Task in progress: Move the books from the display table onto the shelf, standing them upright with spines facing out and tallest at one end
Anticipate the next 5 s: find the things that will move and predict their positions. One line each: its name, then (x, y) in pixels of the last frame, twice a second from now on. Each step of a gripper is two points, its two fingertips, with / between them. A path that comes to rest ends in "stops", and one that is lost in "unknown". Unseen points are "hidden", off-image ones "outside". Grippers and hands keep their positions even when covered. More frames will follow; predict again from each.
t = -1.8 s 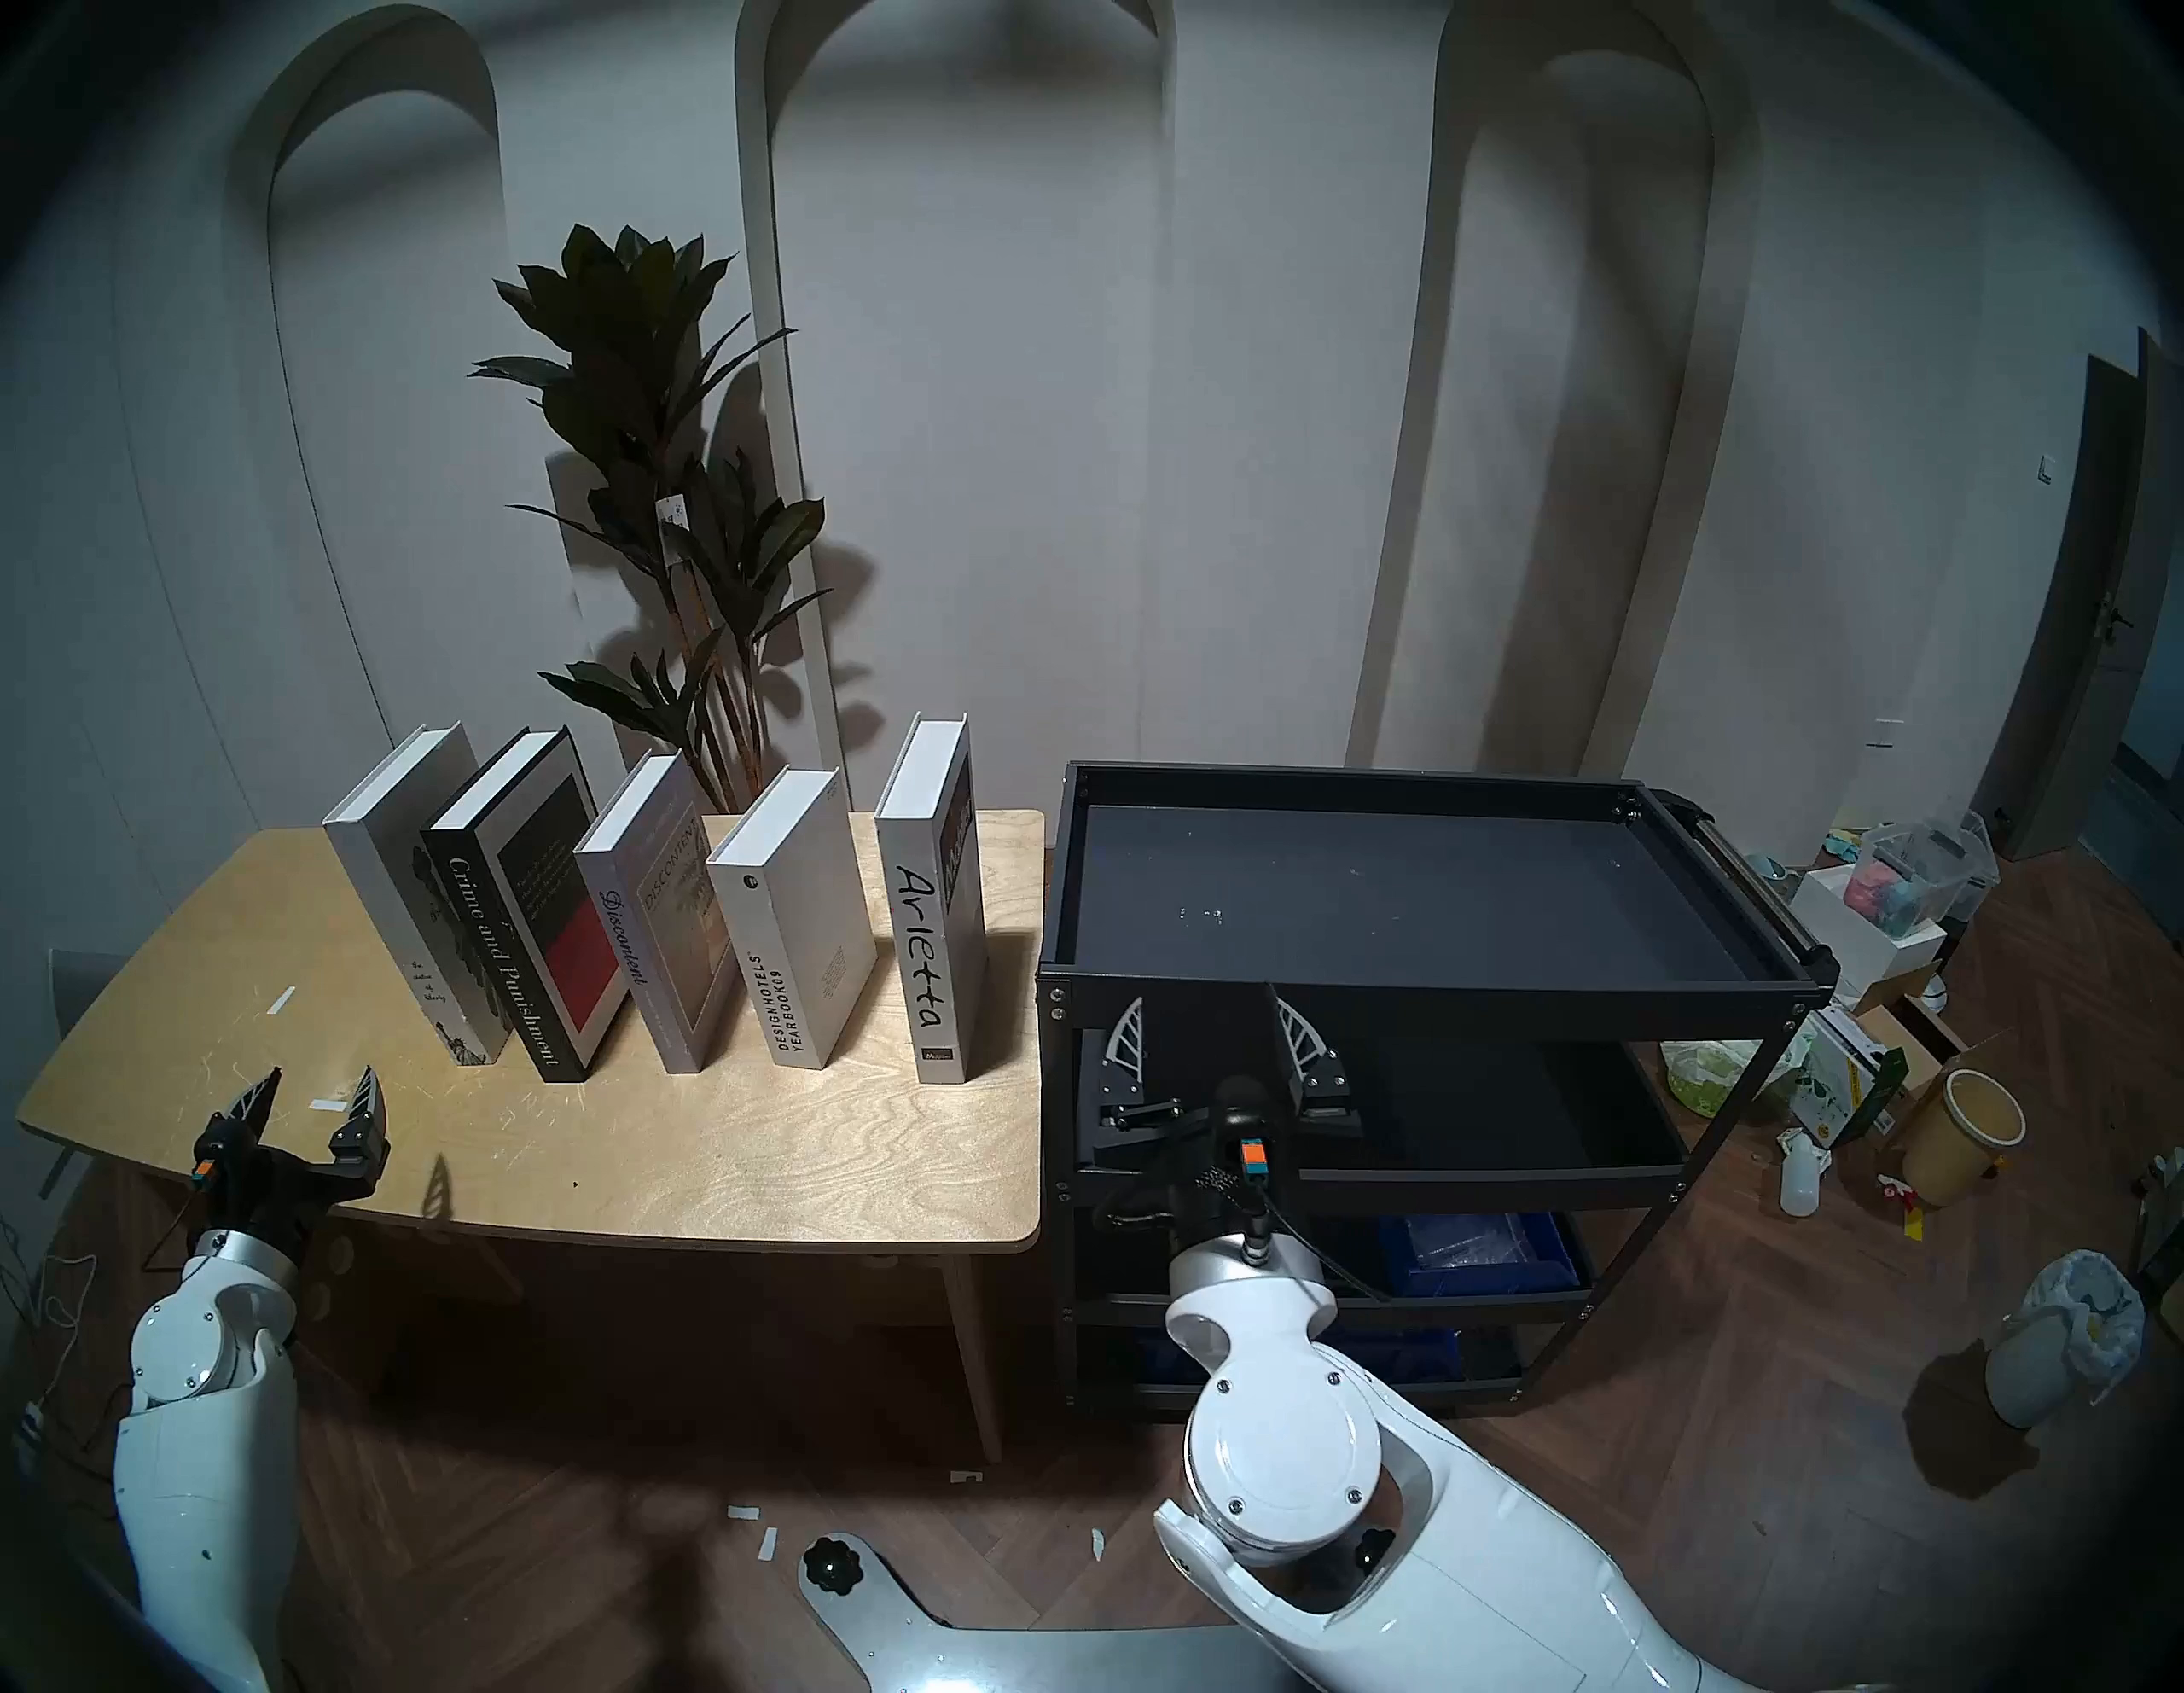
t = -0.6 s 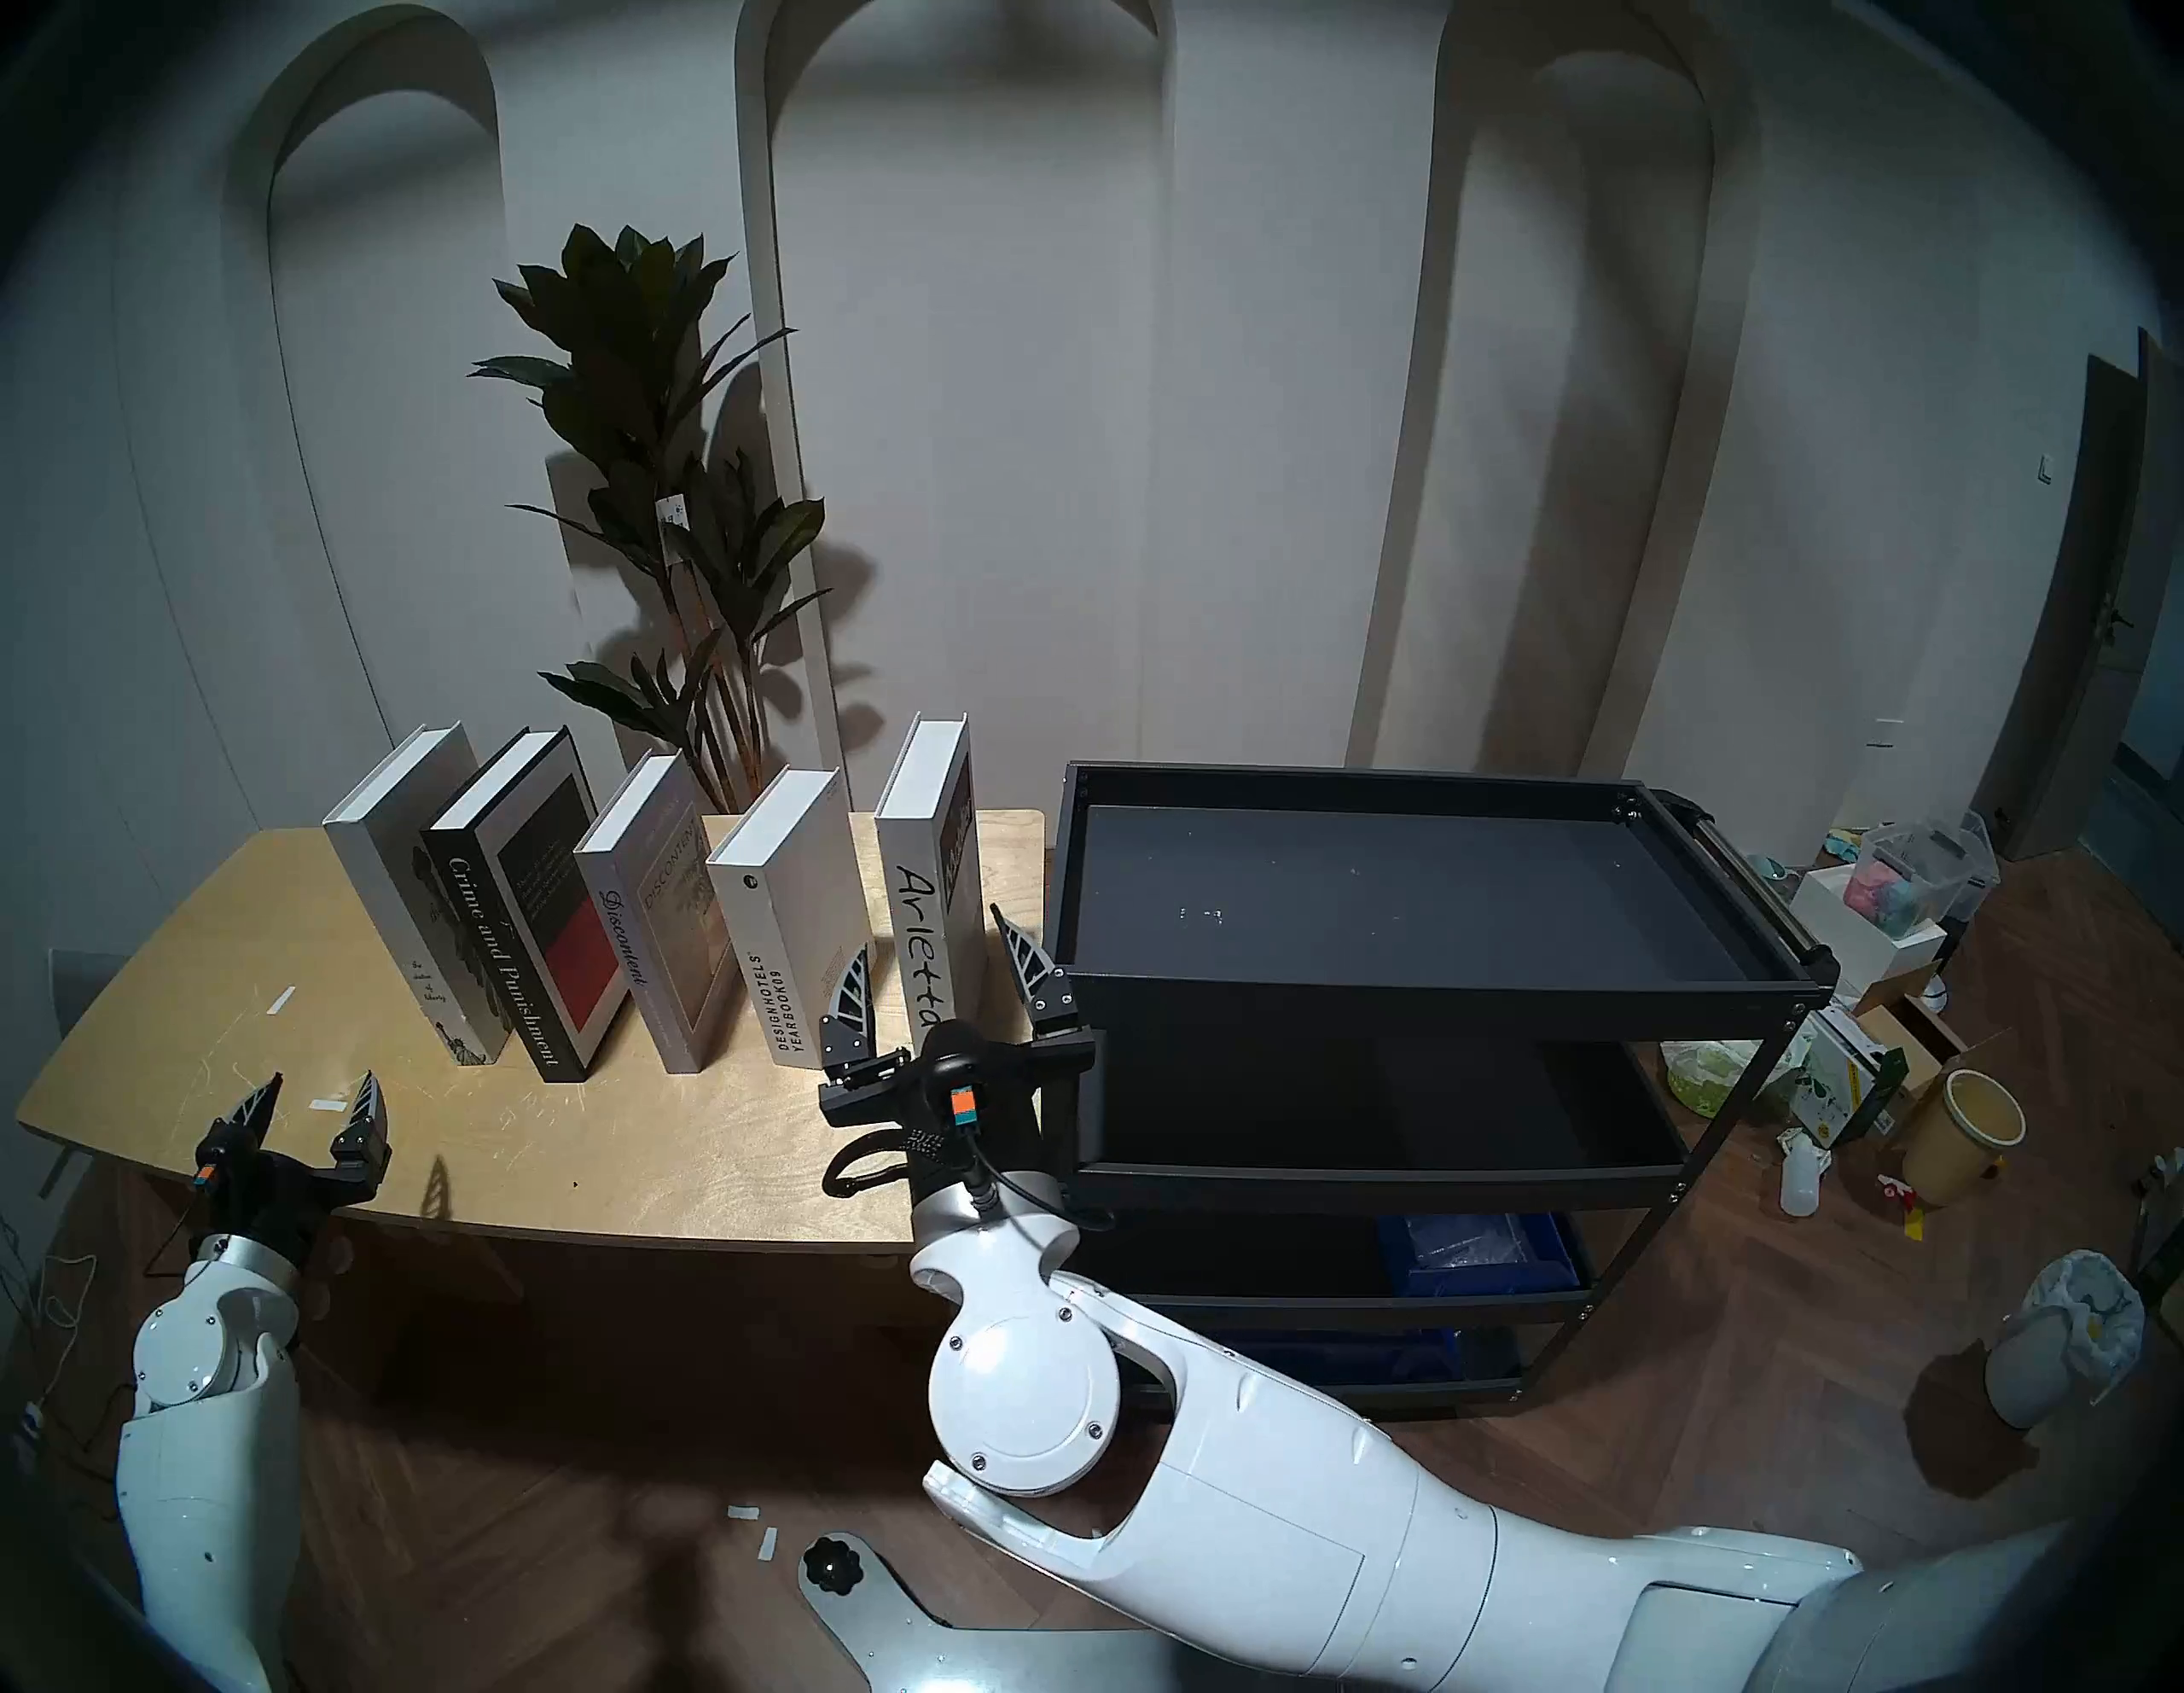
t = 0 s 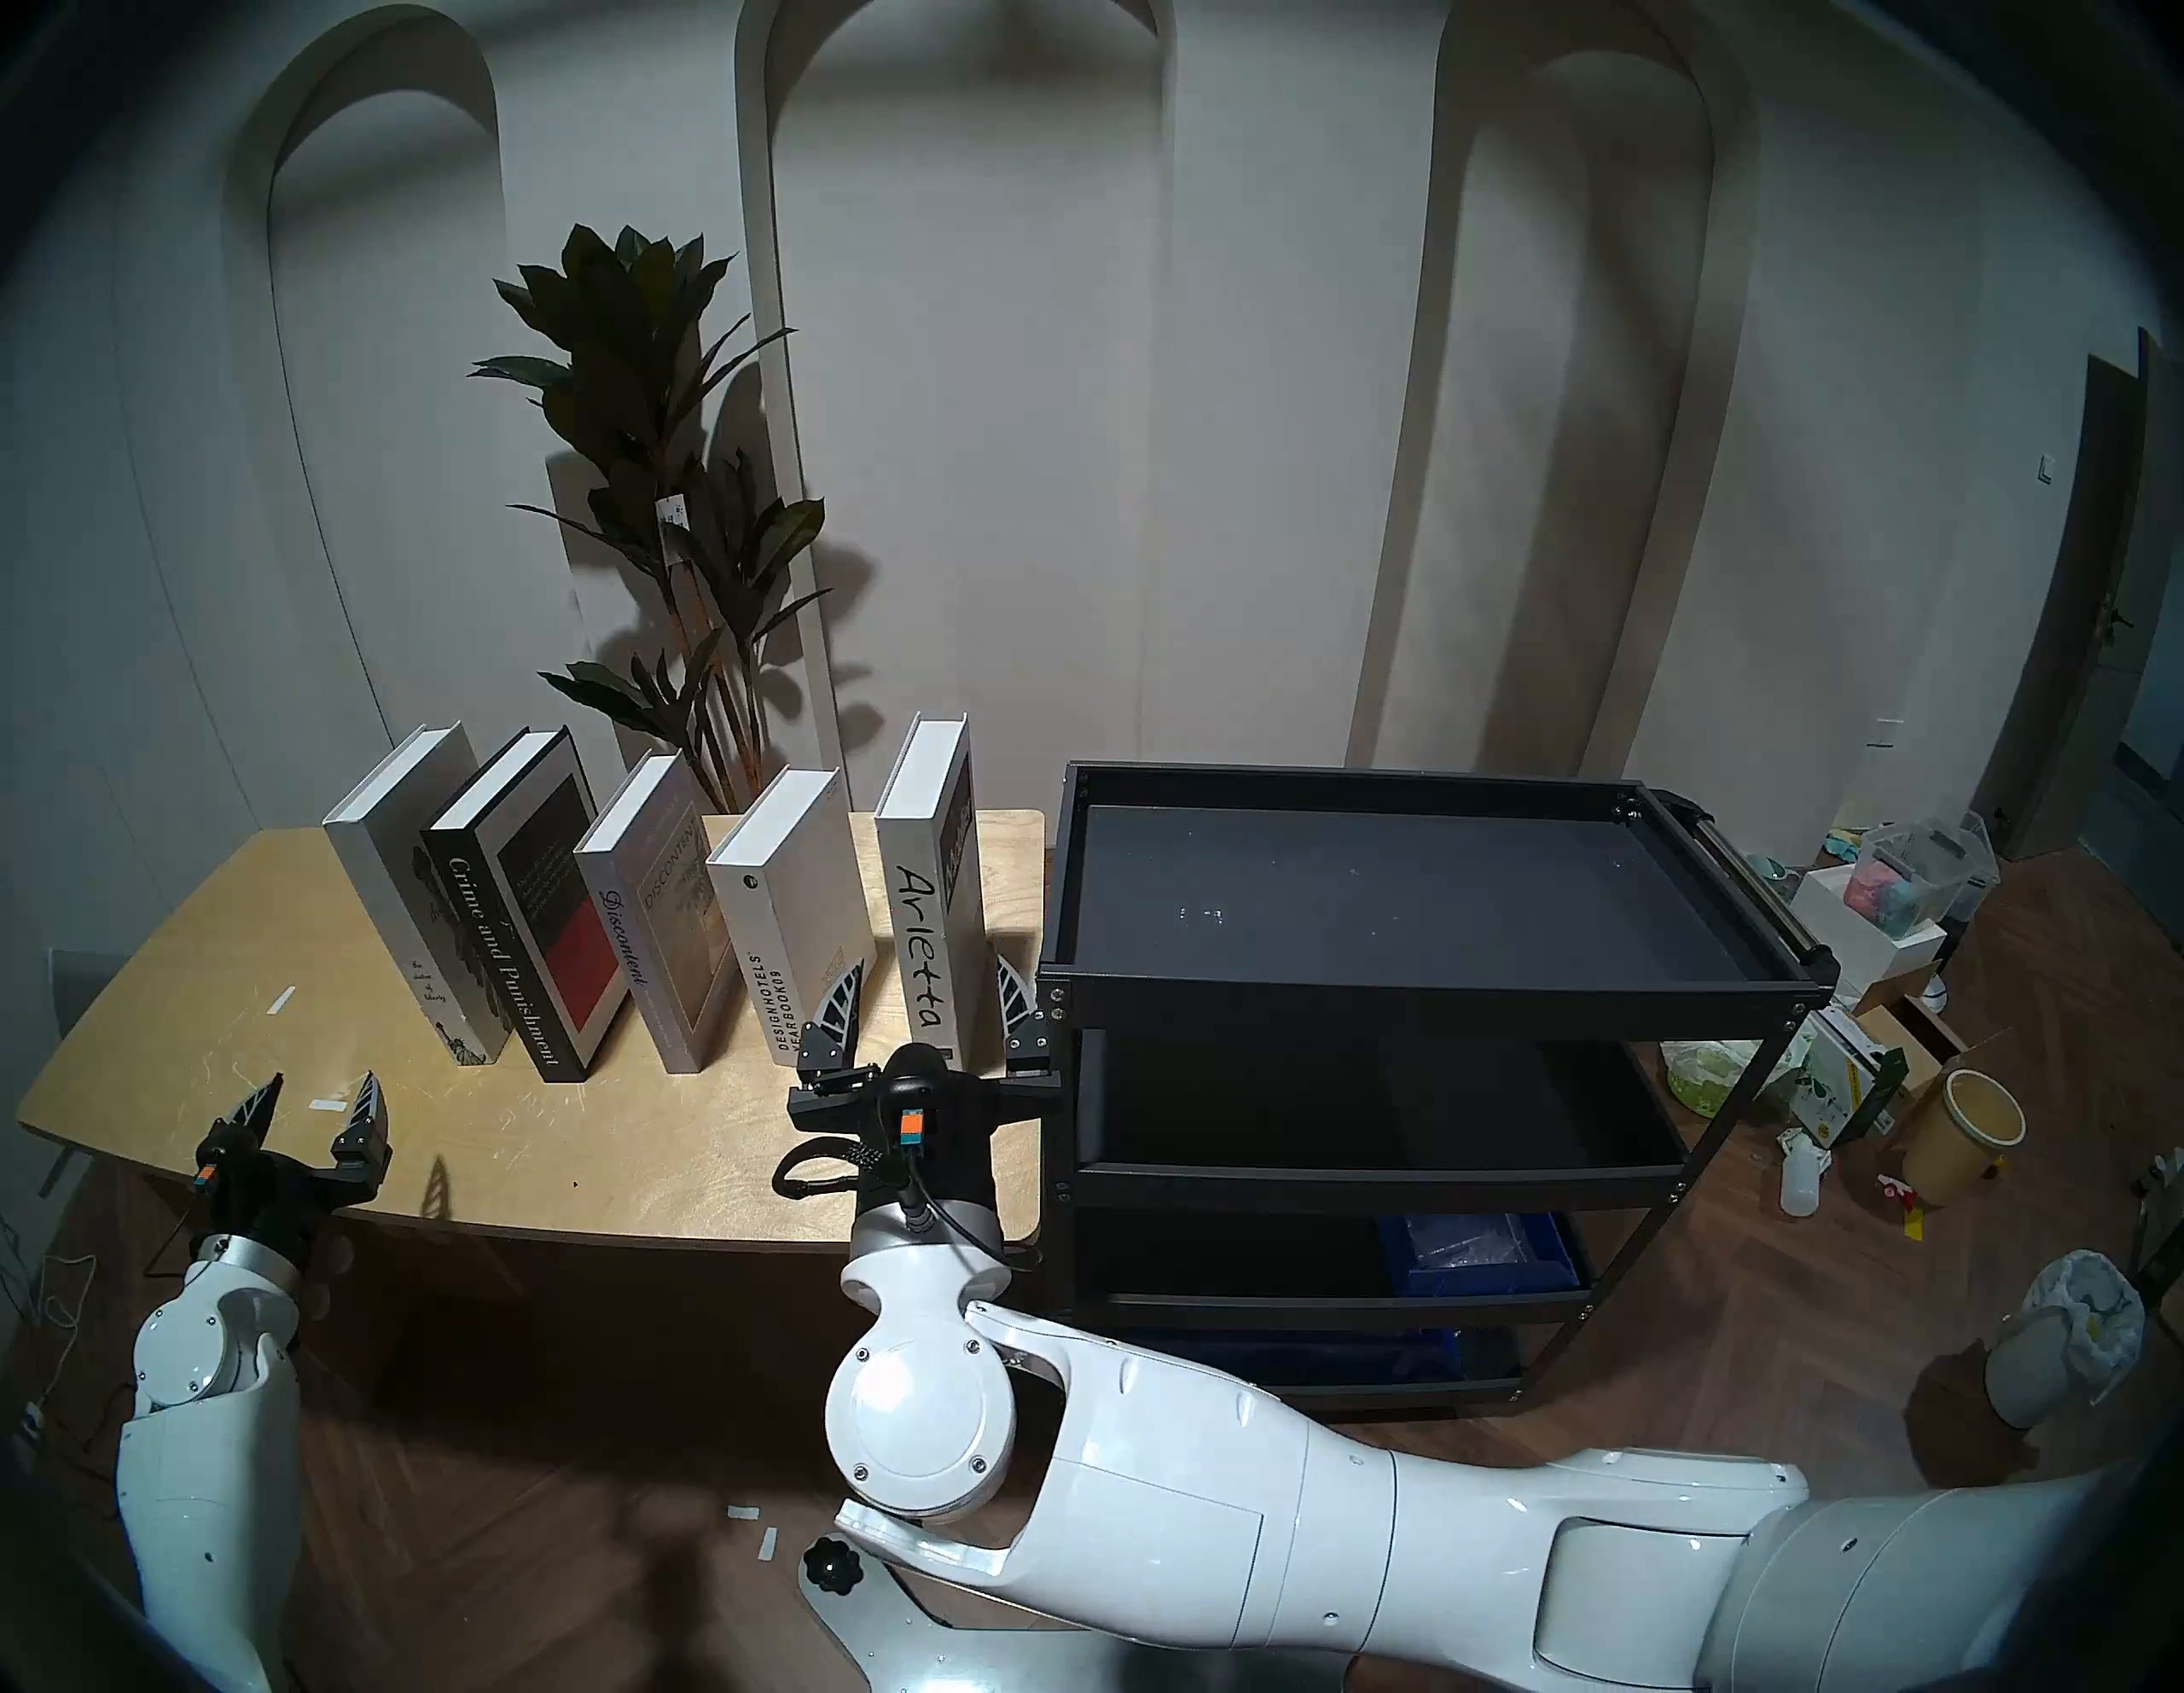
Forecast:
robot's right gripper: (977, 953)/(852, 962) (925, 959)/(800, 962) (858, 927)/(738, 936) (808, 922)/(690, 936) (803, 917)/(687, 926) (798, 897)/(686, 910) (776, 899)/(664, 914) (787, 900)/(676, 914) (777, 890)/(668, 907) (787, 860)/(680, 879) (785, 856)/(680, 879)

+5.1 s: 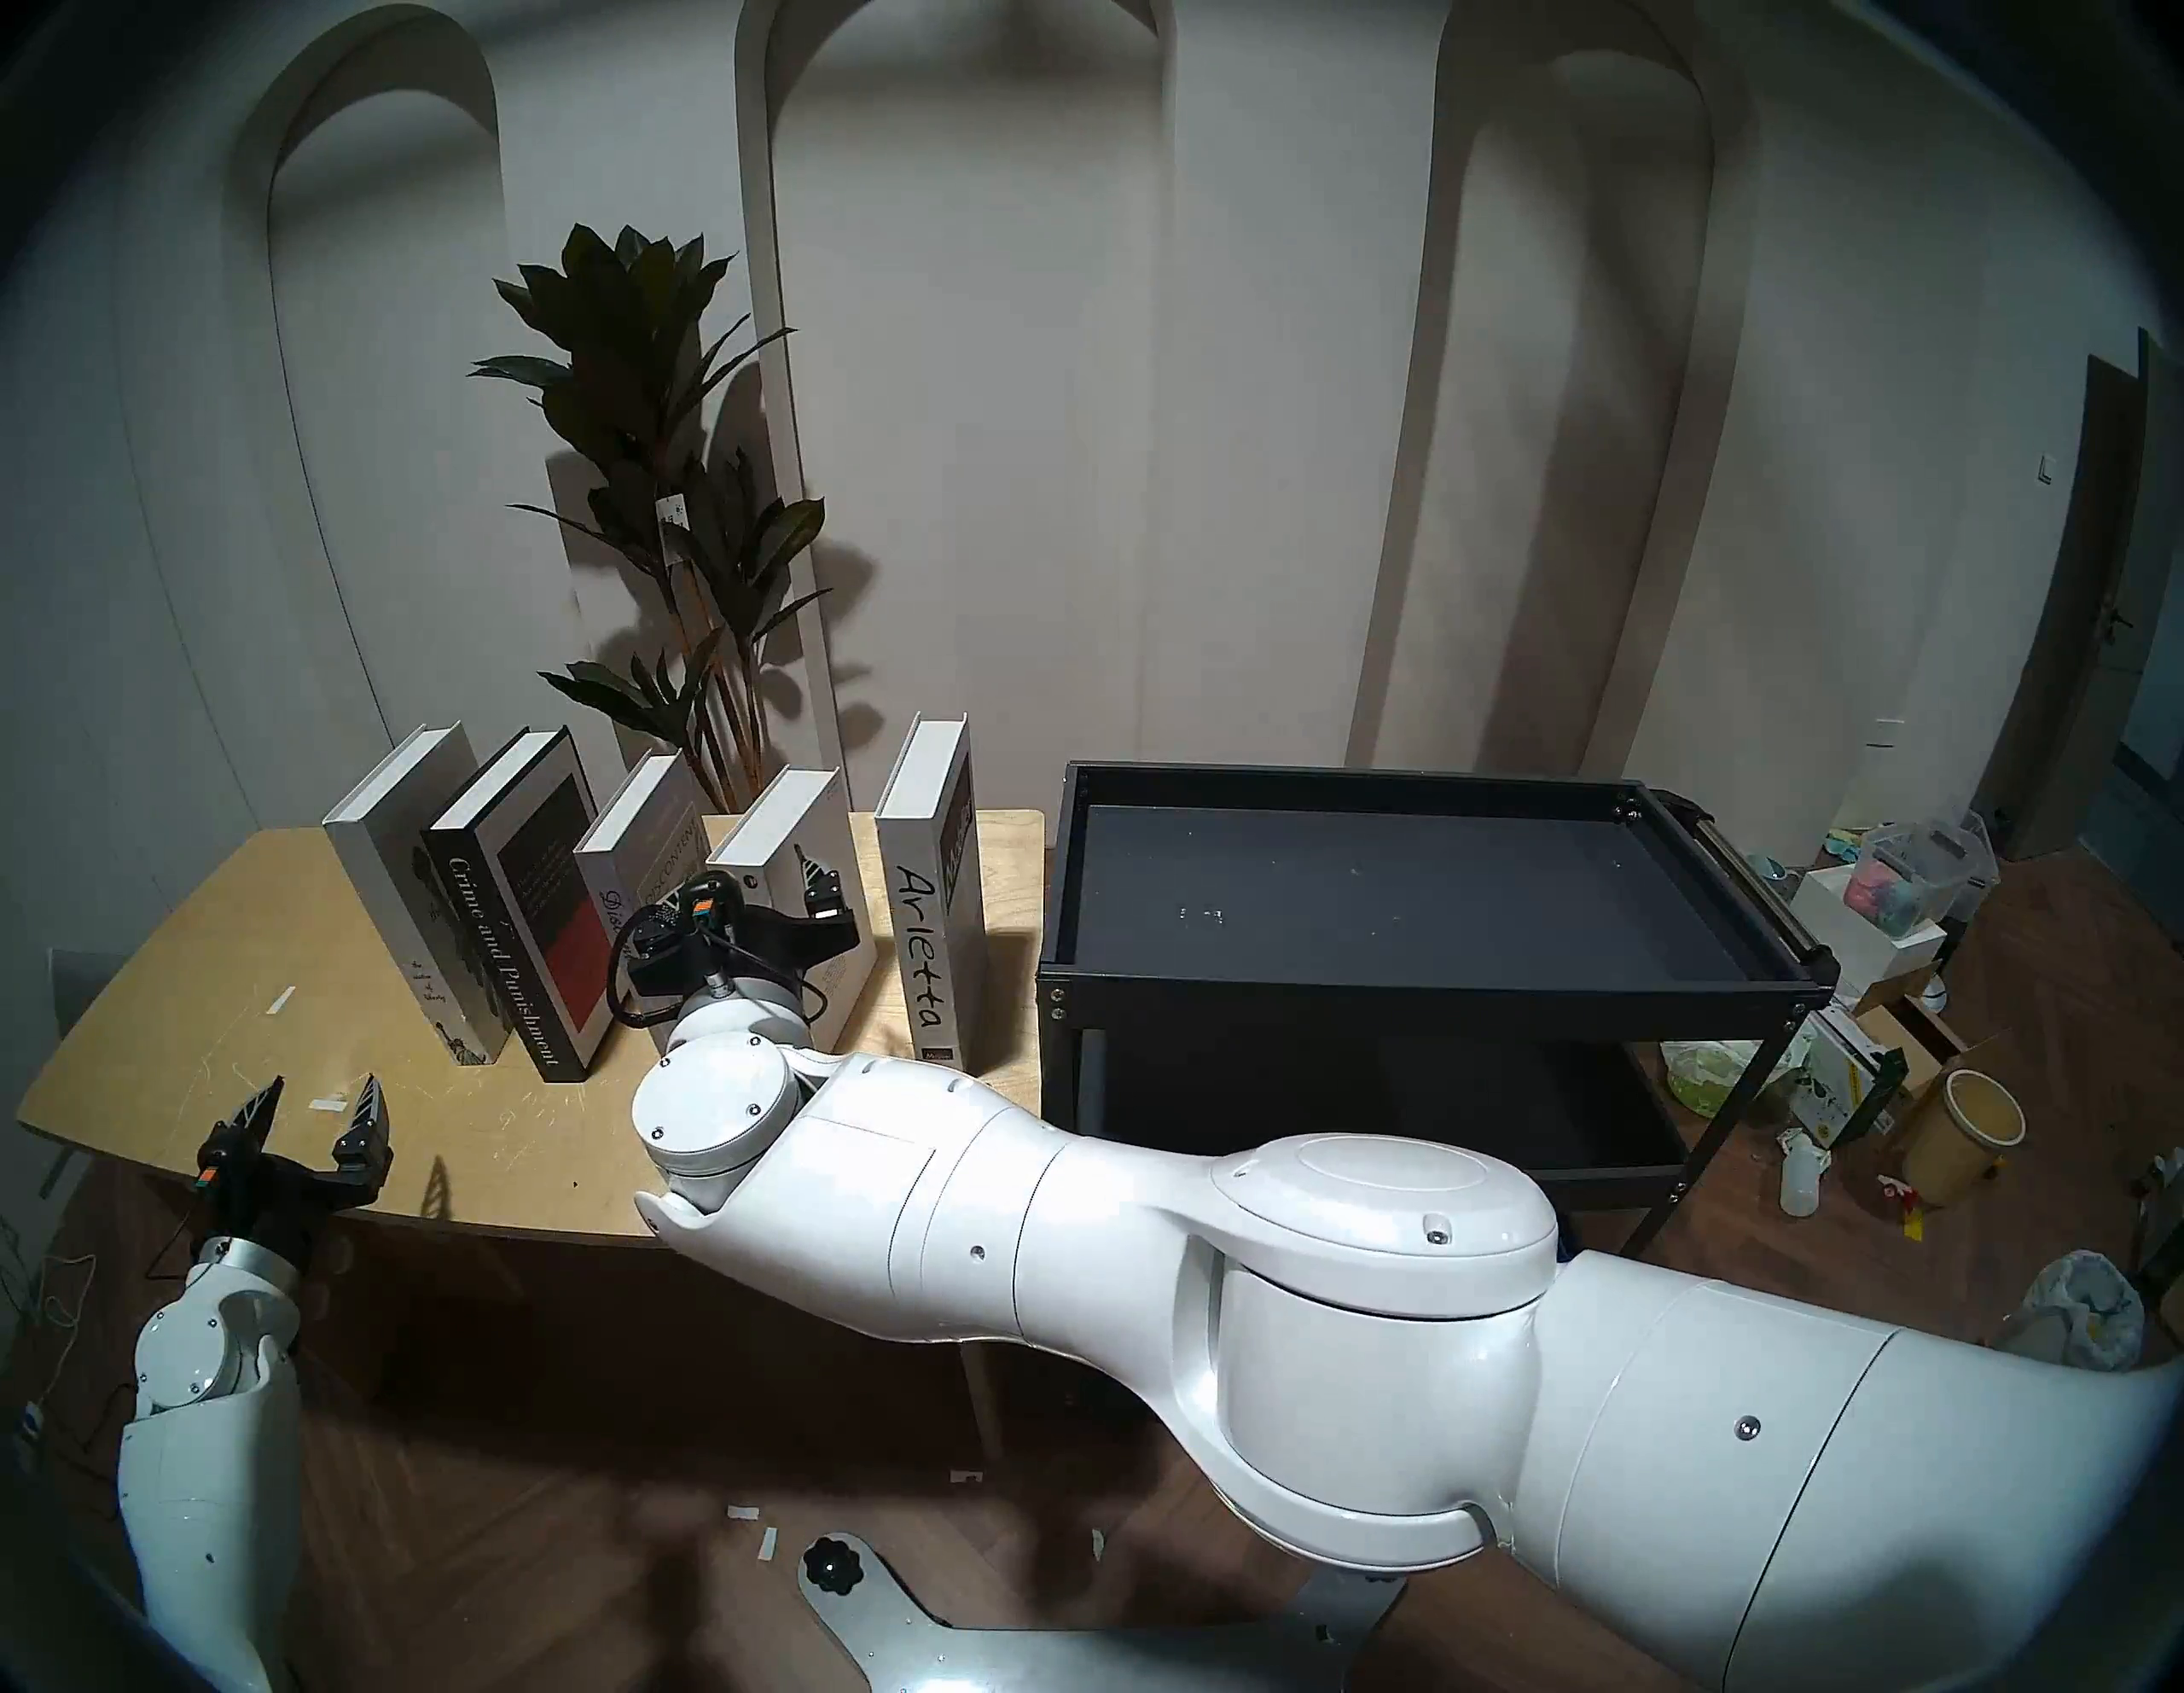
white Design Hotels Year Book: (795, 915) (795, 915) (795, 915) (786, 915) (775, 908) (766, 844) (756, 747) (755, 620) (770, 475) (842, 350) (1019, 343)
robot's right gripper: (783, 858)/(679, 882) (780, 857)/(677, 883) (802, 852)/(702, 878) (789, 855)/(688, 882) (743, 859)/(705, 870) (737, 800)/(698, 811) (727, 704)/(685, 712) (718, 582)/(673, 587) (733, 435)/(683, 433) (791, 298)/(735, 290) (975, 289)/(922, 279)

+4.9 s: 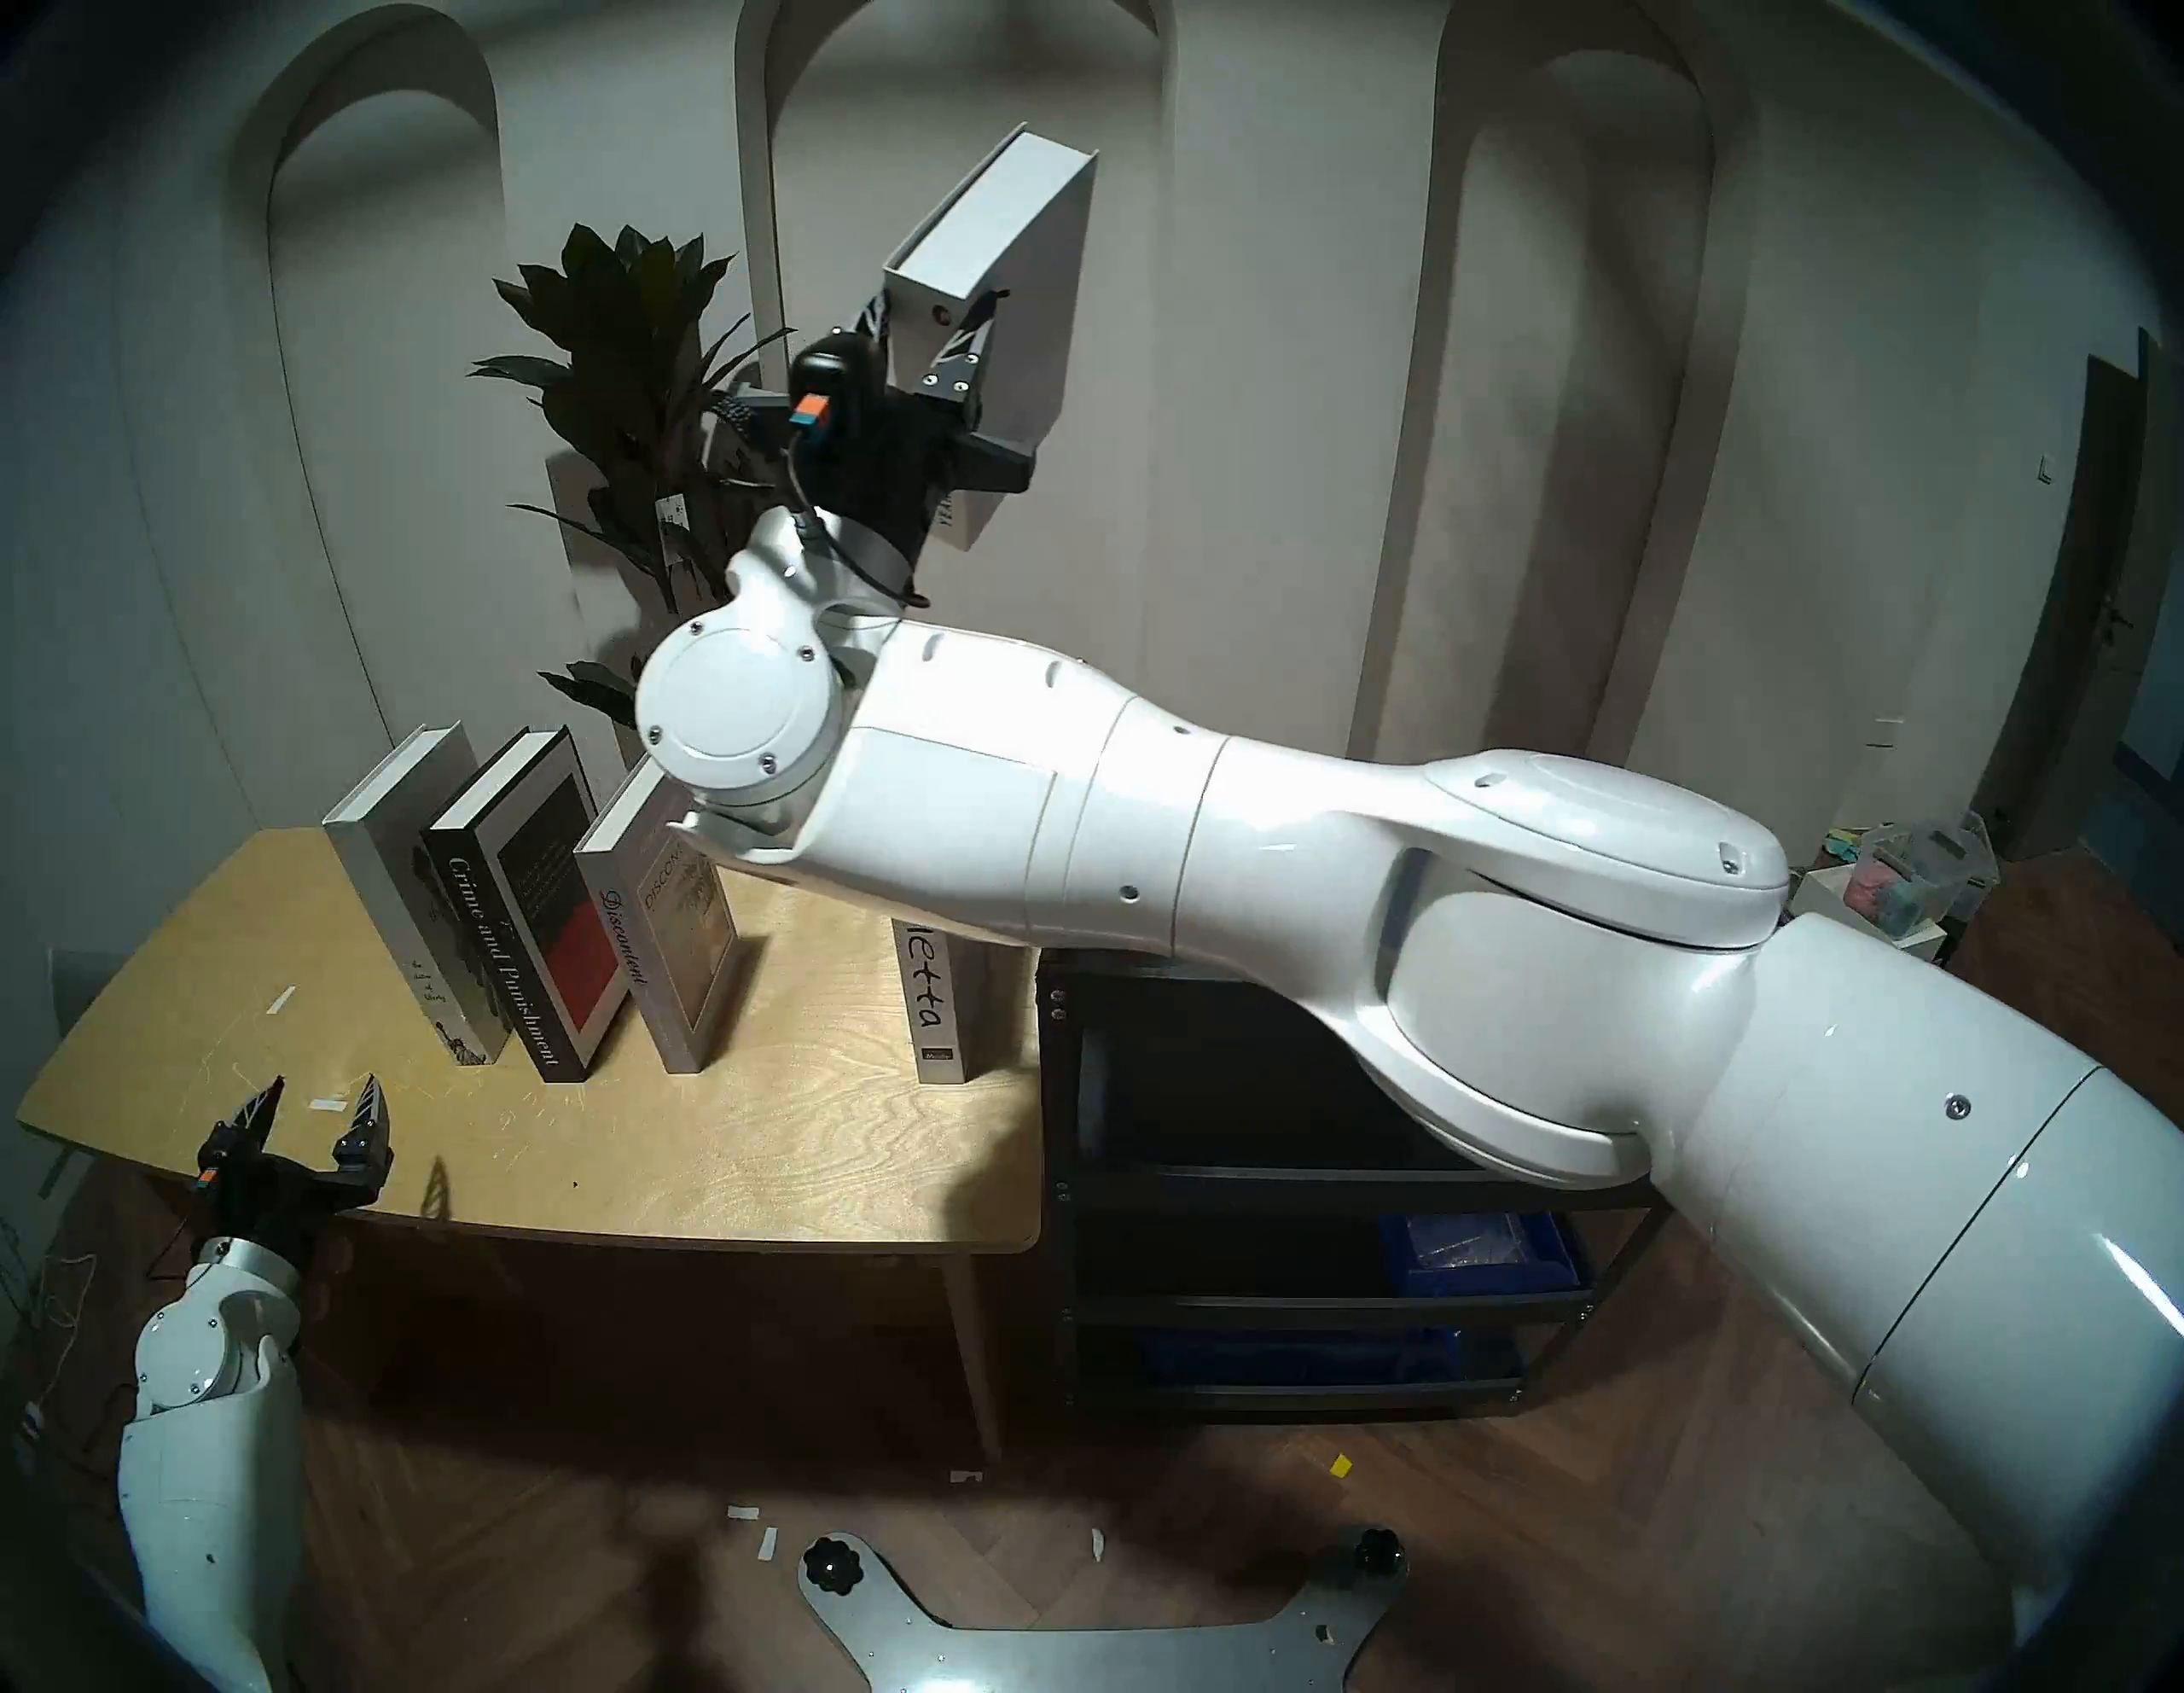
white Design Hotels Year Book: (990, 331) (1136, 392) (1274, 452) (1380, 508) (1486, 565) (1559, 596) (1608, 610) (1644, 628) (1639, 670) (1654, 708) (1657, 709)
robot's right gripper: (946, 286)/(892, 275) (1120, 356)/(1073, 347) (1248, 405)/(1203, 397) (1361, 448)/(1317, 440) (1474, 521)/(1431, 512) (1574, 551)/(1531, 542) (1646, 556)/(1603, 546) (1673, 568)/(1629, 562) (1665, 605)/(1623, 604) (1695, 637)/(1656, 640) (1730, 651)/(1695, 652)

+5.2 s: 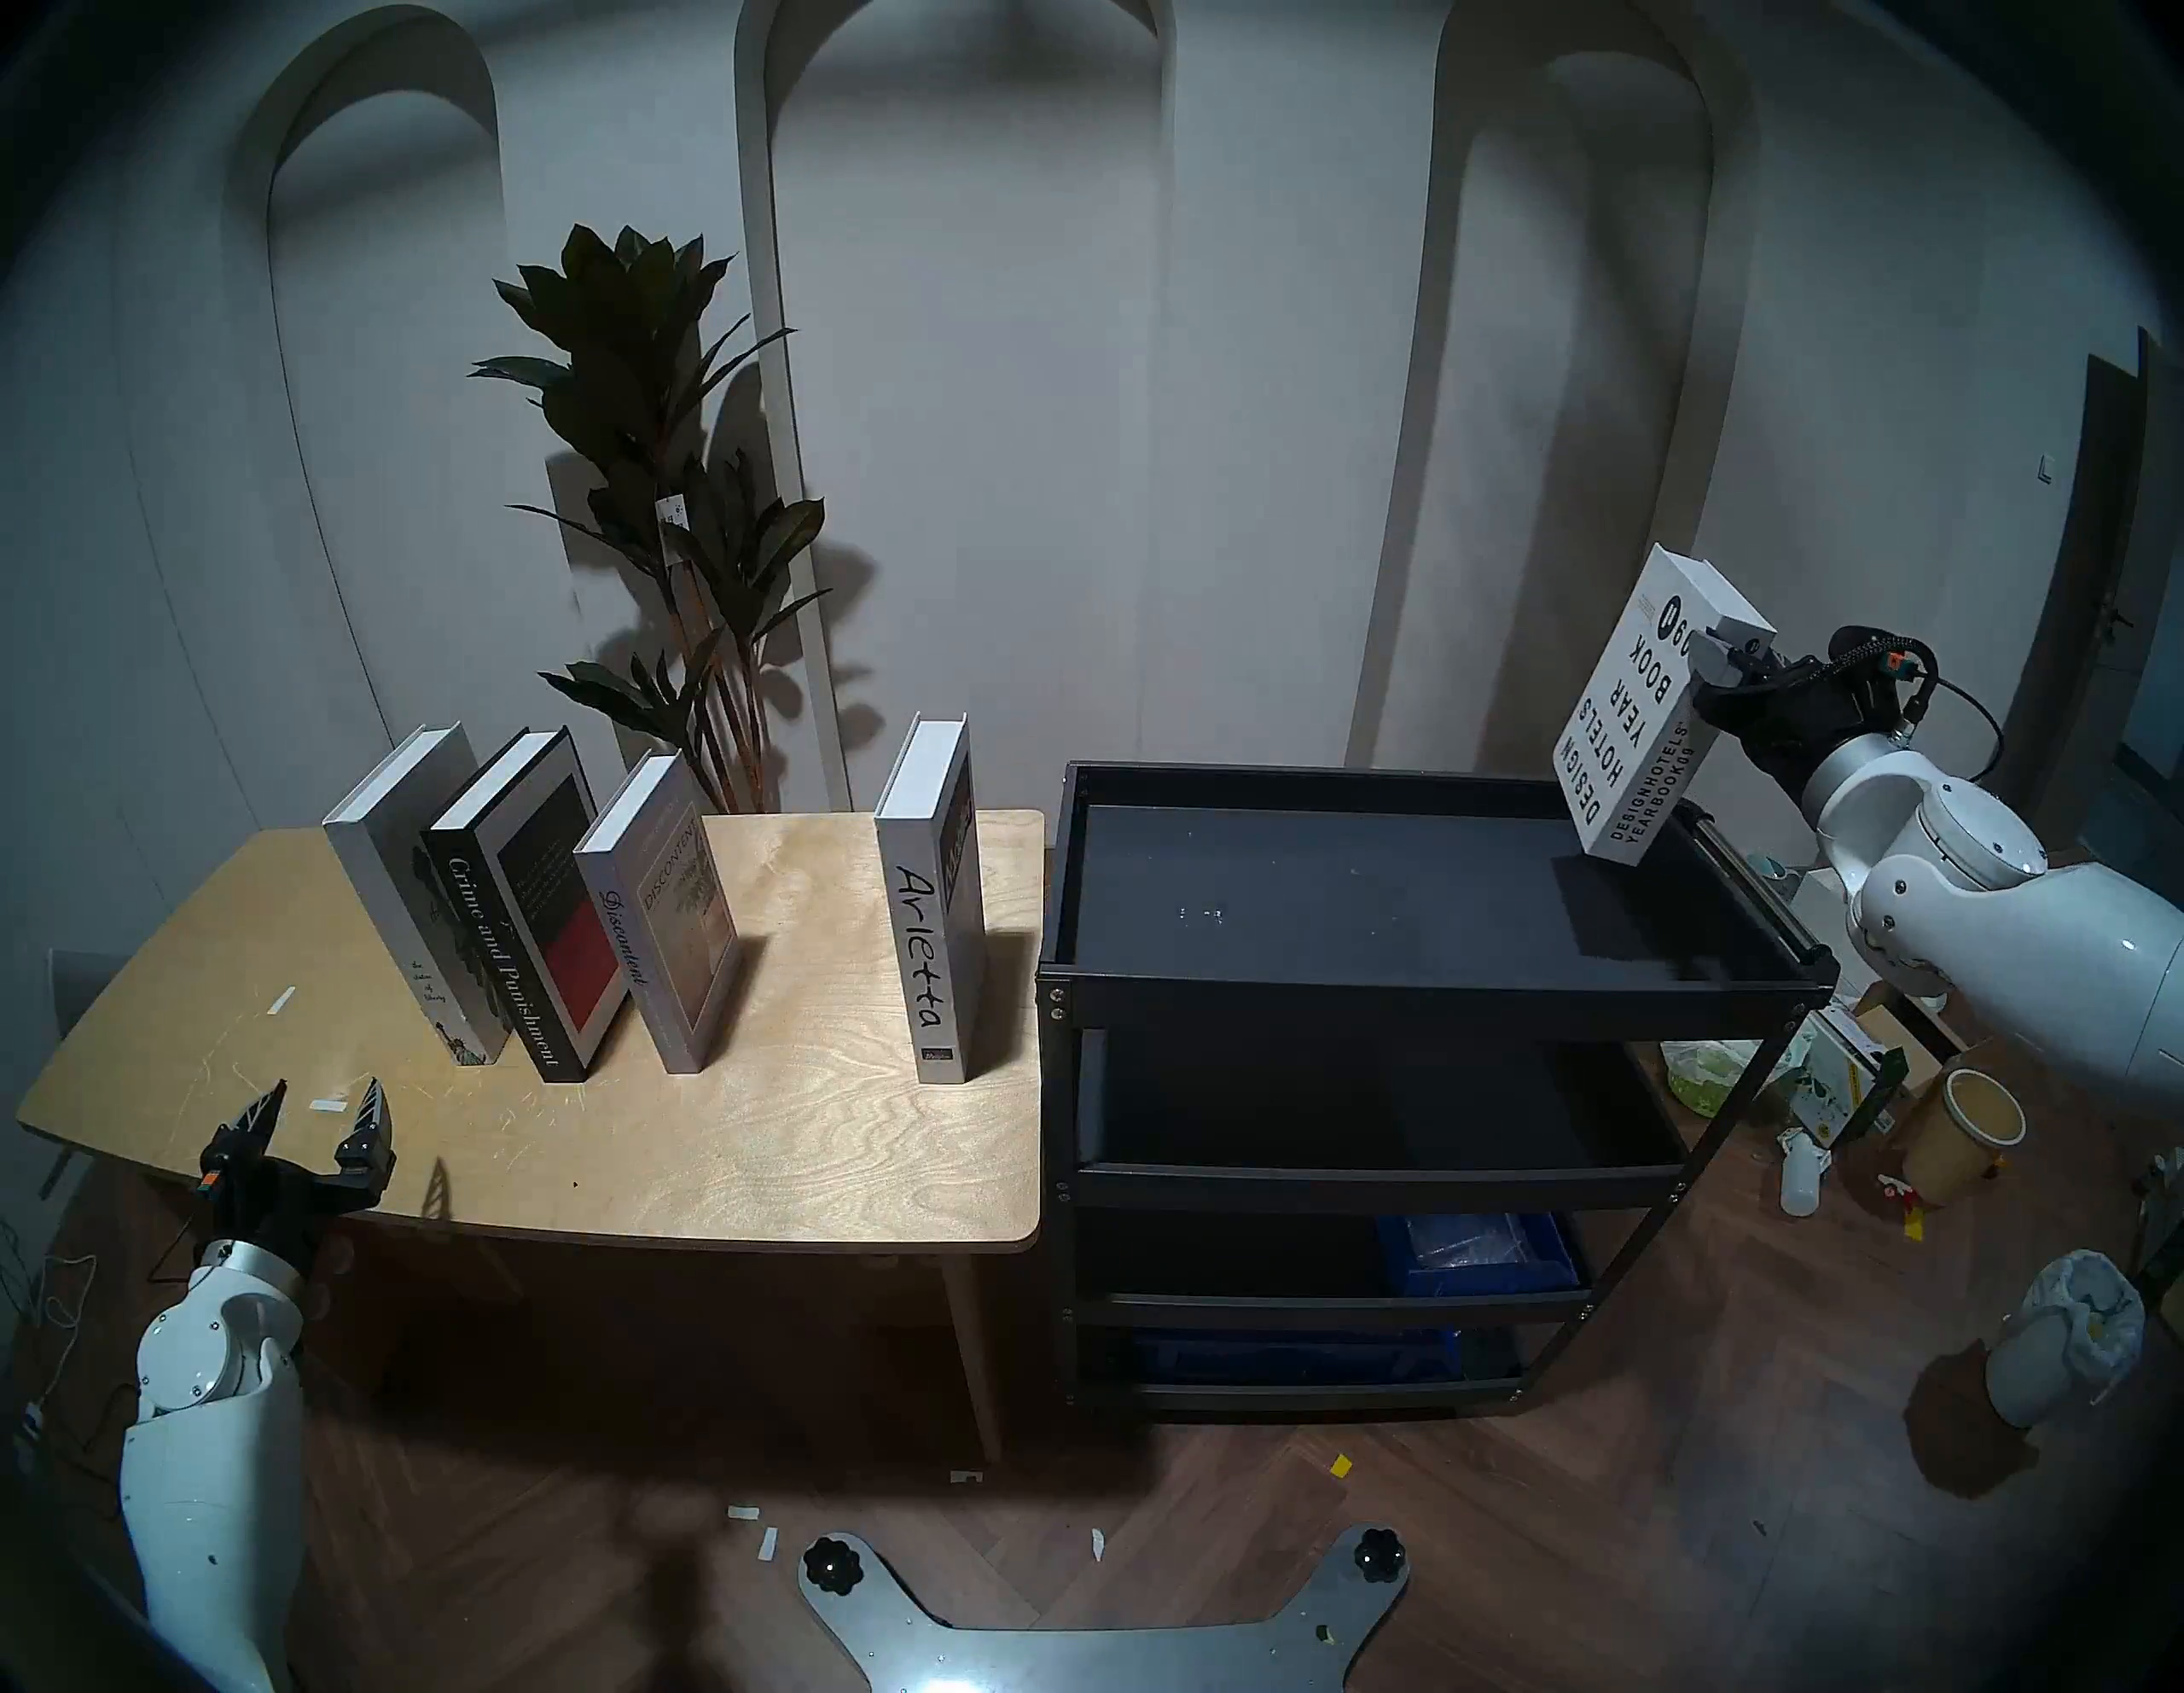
white Design Hotels Year Book: (1655, 703) (1631, 703) (1665, 718) (1689, 754) (1711, 782) (1727, 794) (1708, 811) (1719, 825) (1741, 845) (1746, 864) (1744, 864)
robot's right gripper: (1730, 636)/(1698, 631) (1667, 648)/(1636, 651) (1723, 624)/(1690, 630) (1750, 695)/(1718, 701) (1767, 707)/(1739, 715) (1793, 741)/(1765, 747) (1746, 760)/(1719, 767) (1783, 752)/(1756, 761) (1799, 791)/(1773, 799) (1820, 820)/(1795, 827) (1840, 819)/(1802, 829)

